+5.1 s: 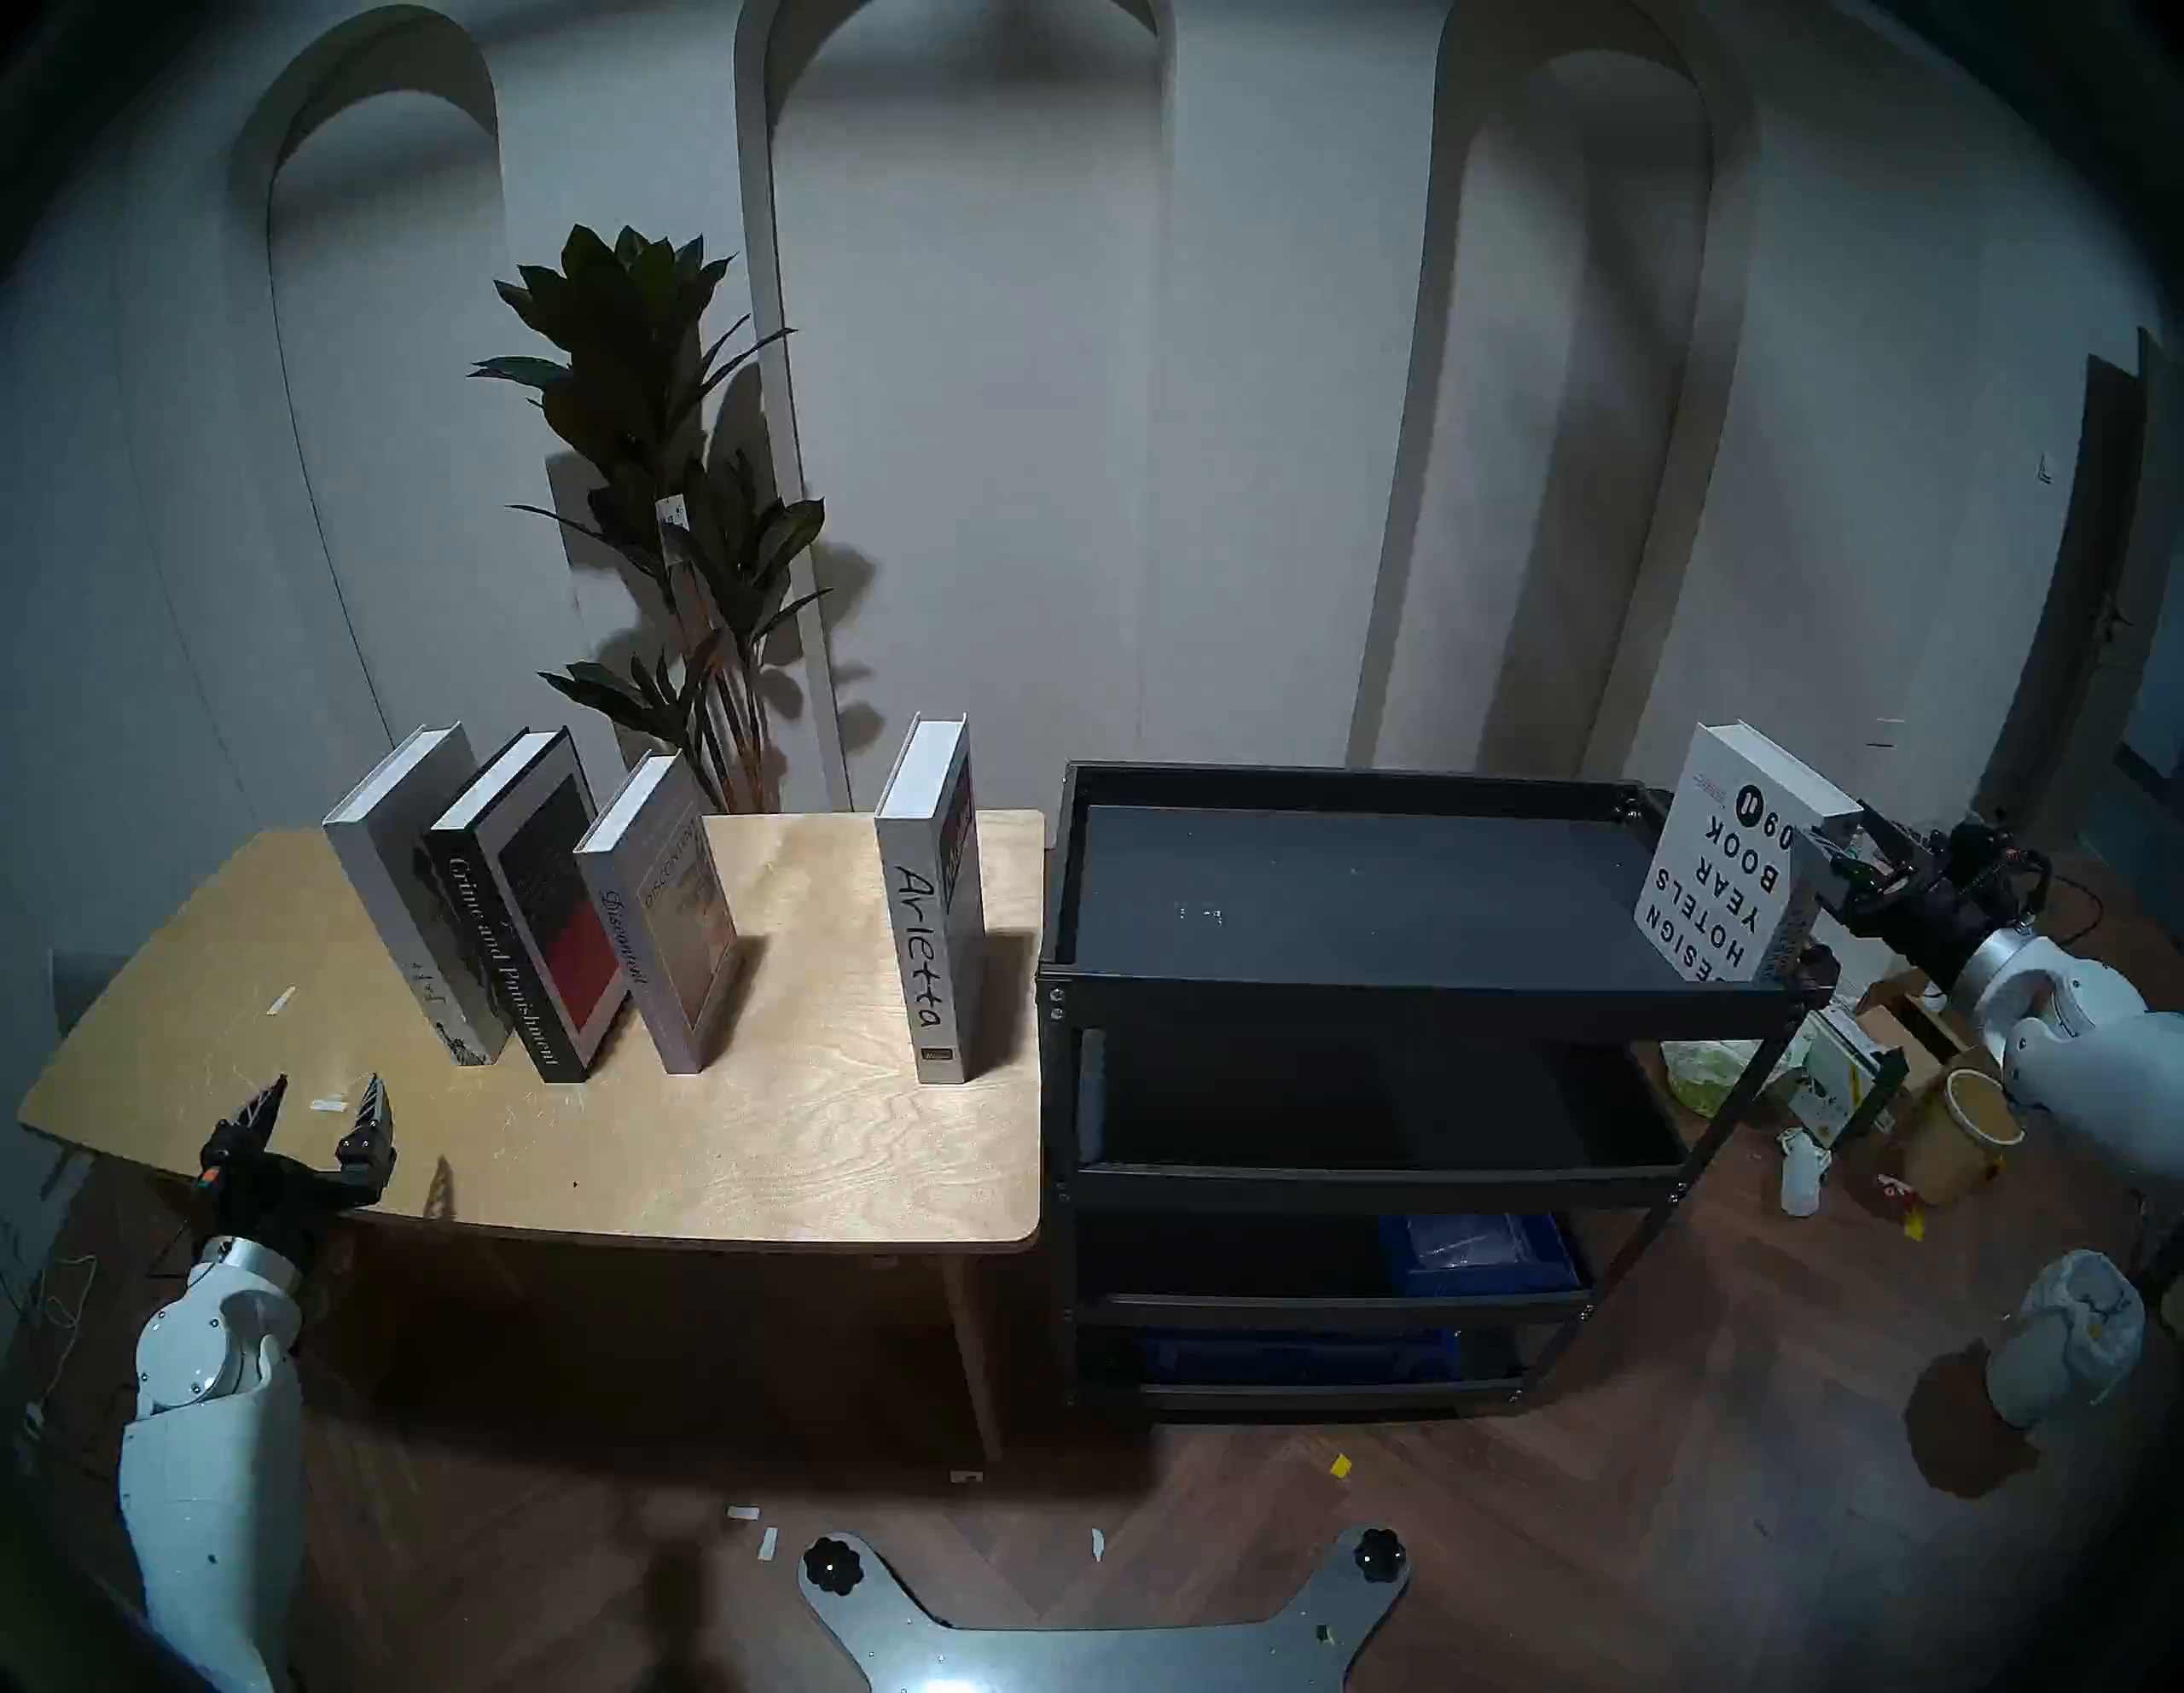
robot's left gripper: (282, 1085)/(371, 1084) (282, 1085)/(371, 1084) (282, 1085)/(371, 1084) (282, 1085)/(371, 1084) (282, 1086)/(371, 1084) (283, 1087)/(372, 1086) (282, 1054)/(370, 1056) (365, 973)/(450, 977) (390, 936)/(470, 940) (378, 947)/(457, 955) (454, 936)/(541, 948)
robot's right gripper: (1845, 816)/(1802, 827) (1853, 805)/(1797, 818) (1866, 787)/(1801, 799) (1897, 732)/(1827, 741) (1808, 646)/(1741, 660) (1697, 638)/(1631, 657) (1544, 723)/(1478, 728) (1487, 788)/(1411, 788) (1481, 817)/(1391, 823) (1487, 819)/(1384, 832) (1504, 858)/(1393, 870)

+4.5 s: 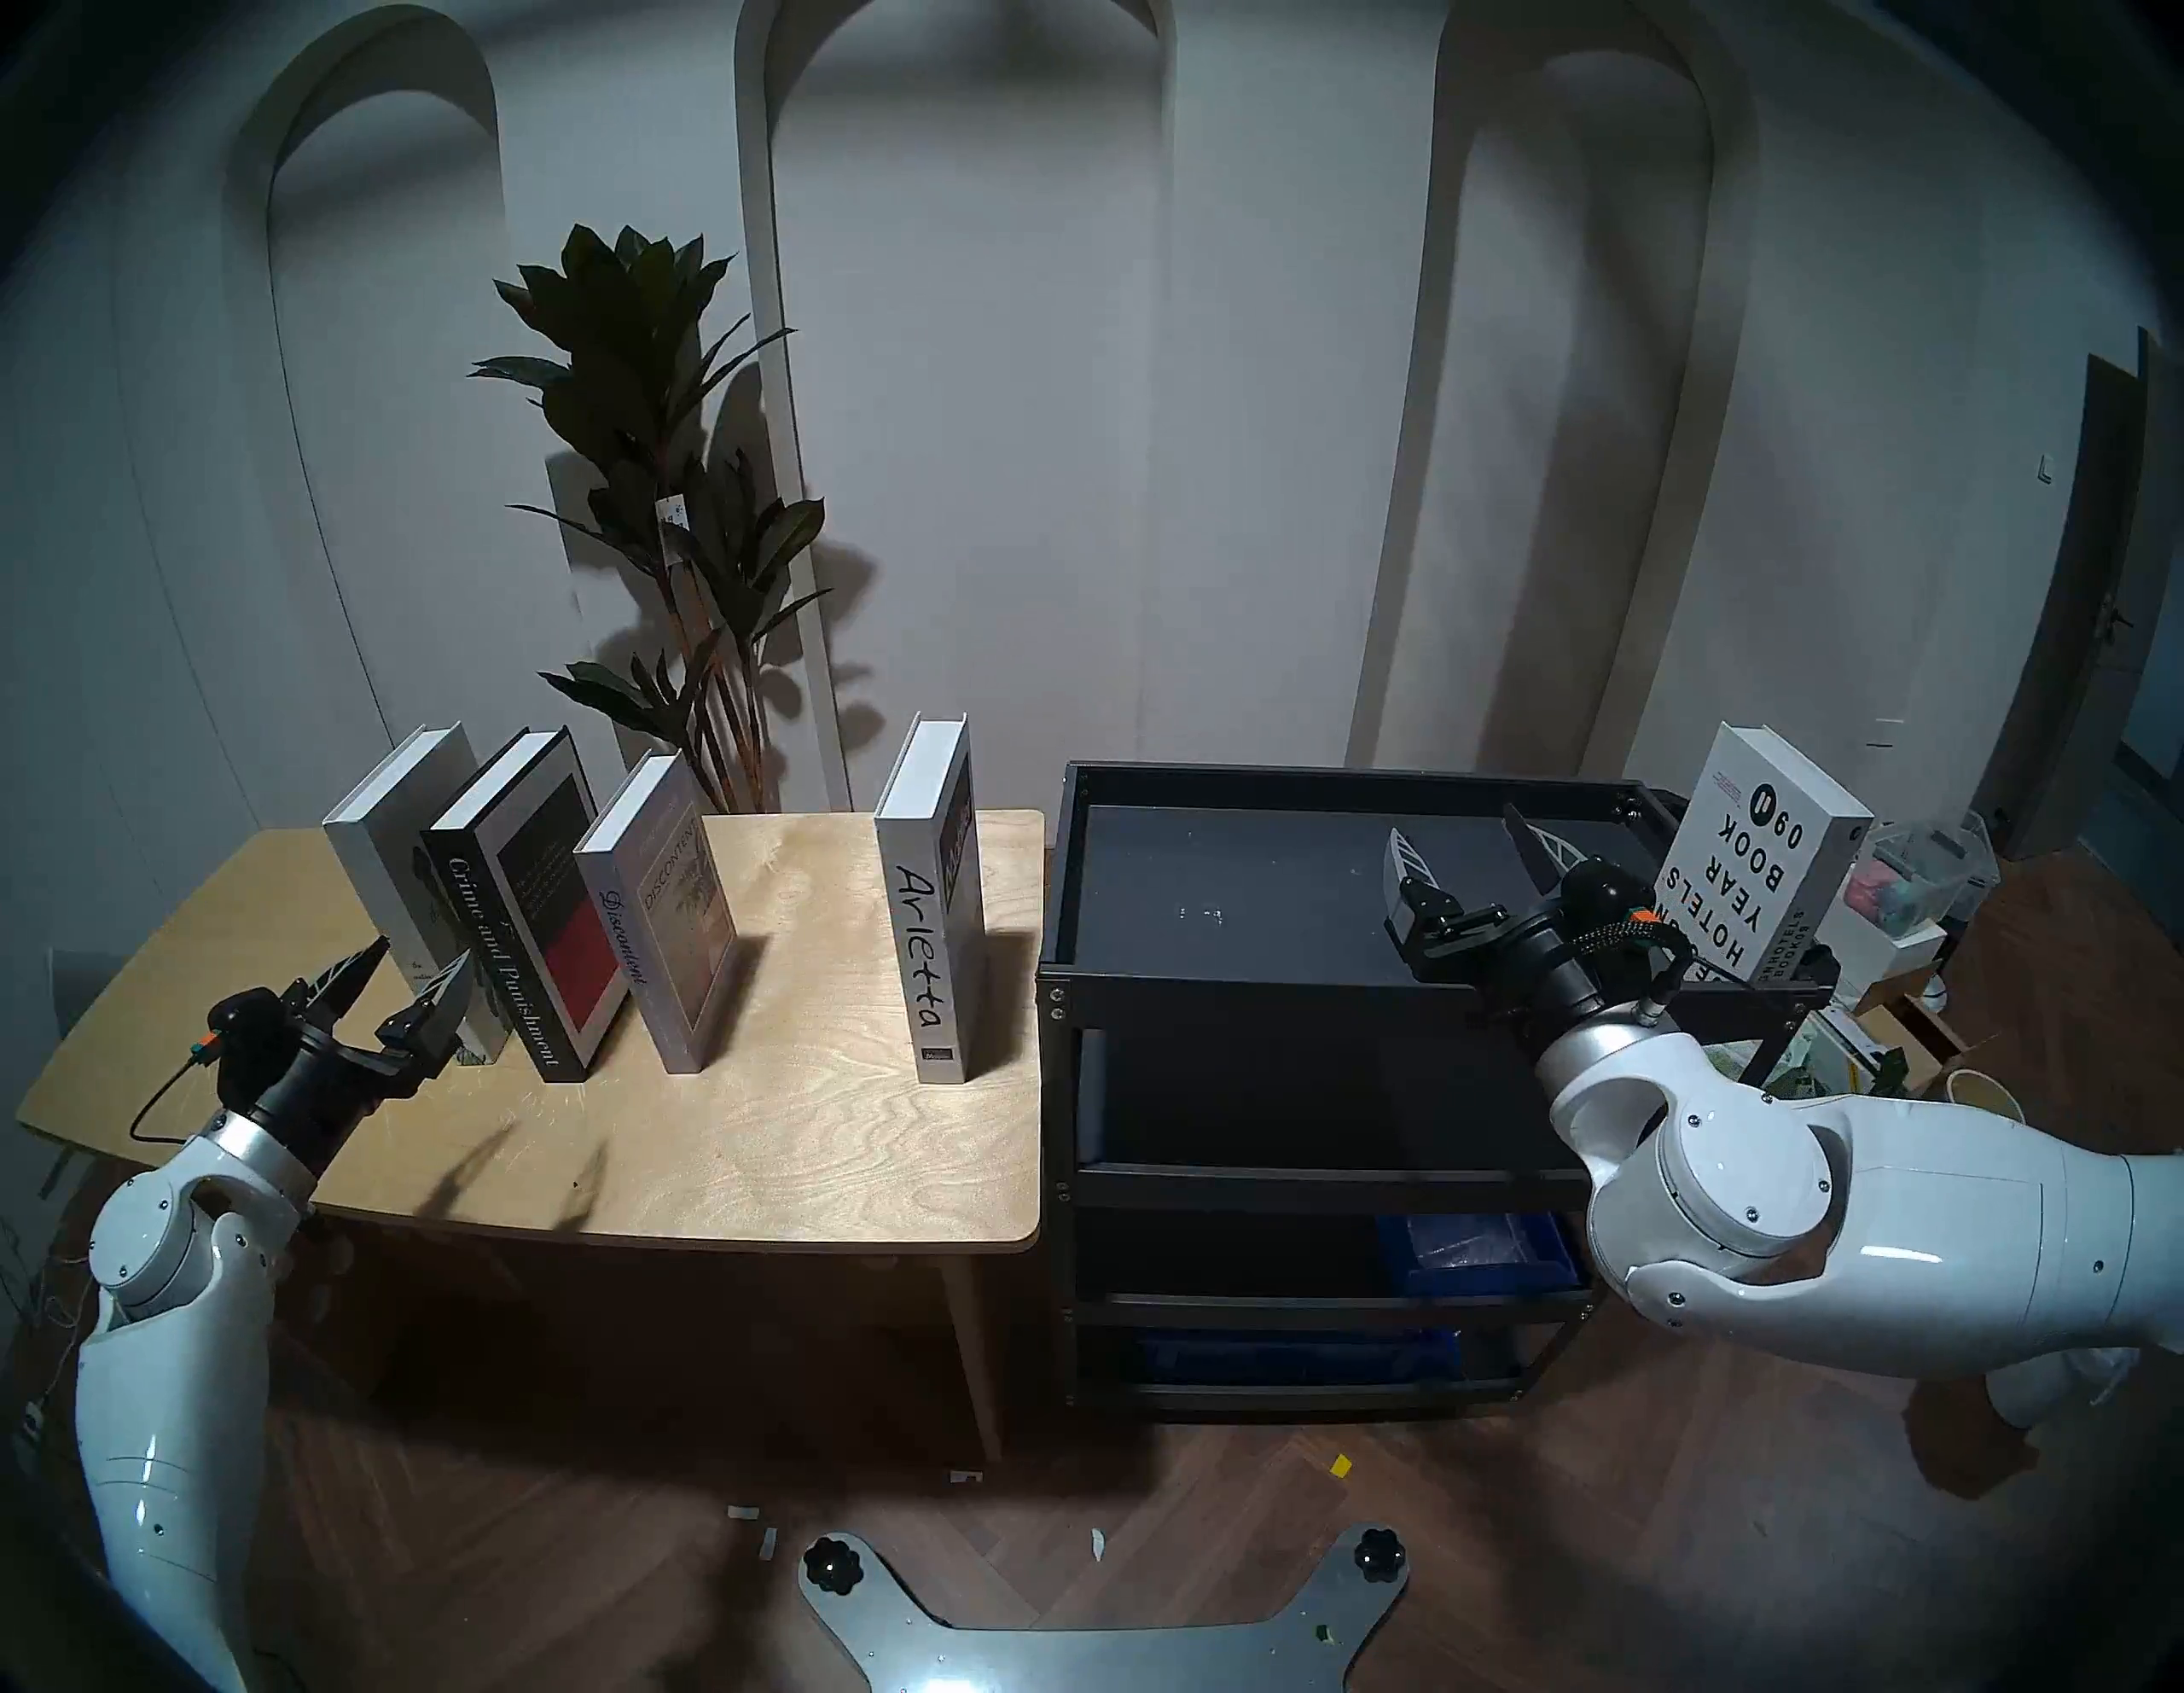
pale pinkish-grey book: (662, 911) (662, 911) (662, 911) (662, 911) (662, 911) (662, 911) (662, 911) (659, 909) (655, 907) (652, 905) (640, 869)
robot's left gripper: (378, 947)/(457, 955) (454, 936)/(541, 948) (463, 937)/(561, 943) (529, 942)/(629, 952) (538, 923)/(637, 930) (564, 884)/(664, 893) (565, 876)/(664, 886) (573, 870)/(668, 882) (571, 849)/(665, 861) (586, 824)/(674, 827) (591, 803)/(621, 800)
robot's right gripper: (1487, 819)/(1384, 832) (1504, 858)/(1393, 870) stops

